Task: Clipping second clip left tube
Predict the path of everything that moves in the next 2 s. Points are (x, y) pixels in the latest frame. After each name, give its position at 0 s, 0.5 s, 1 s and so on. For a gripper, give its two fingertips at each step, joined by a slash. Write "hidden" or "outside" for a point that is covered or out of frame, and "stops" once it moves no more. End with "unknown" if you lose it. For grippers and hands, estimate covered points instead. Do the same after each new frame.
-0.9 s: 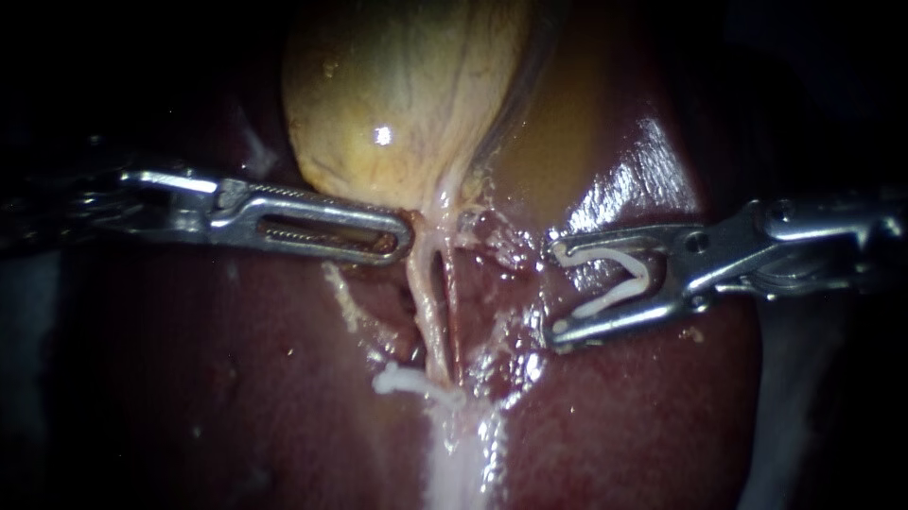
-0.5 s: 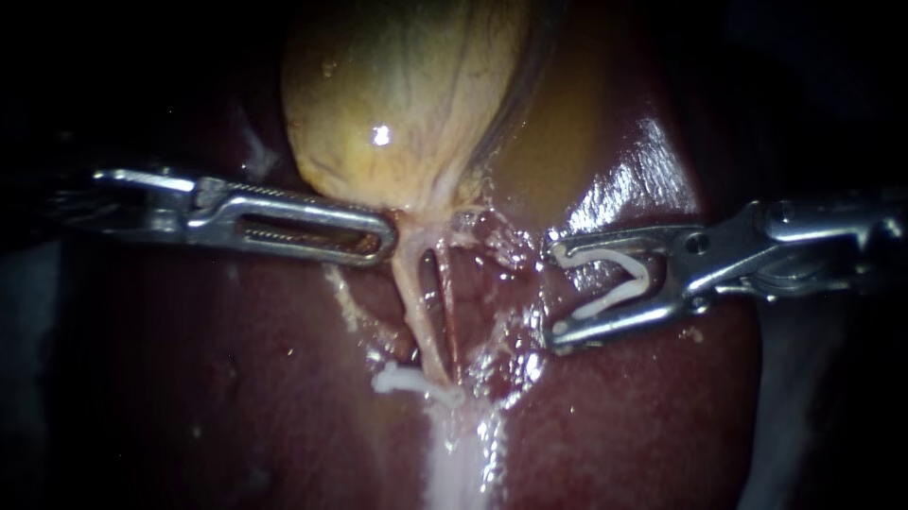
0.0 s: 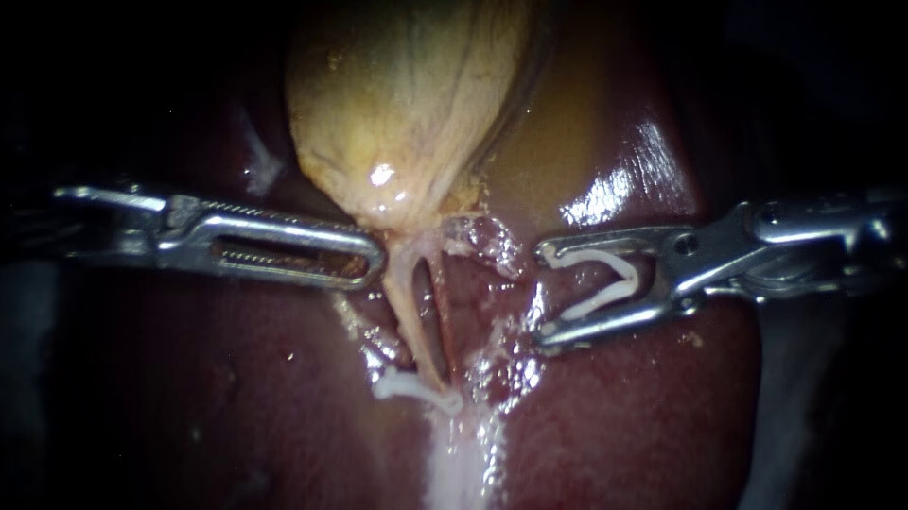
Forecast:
white surgical clip: (594, 285) (499, 330) (452, 354) (420, 370) (413, 373)
right gripper: (539, 249)/(535, 344) (451, 293)/(443, 382) (412, 321)/(394, 405) (382, 342)/(361, 416) (372, 348)/(355, 414)

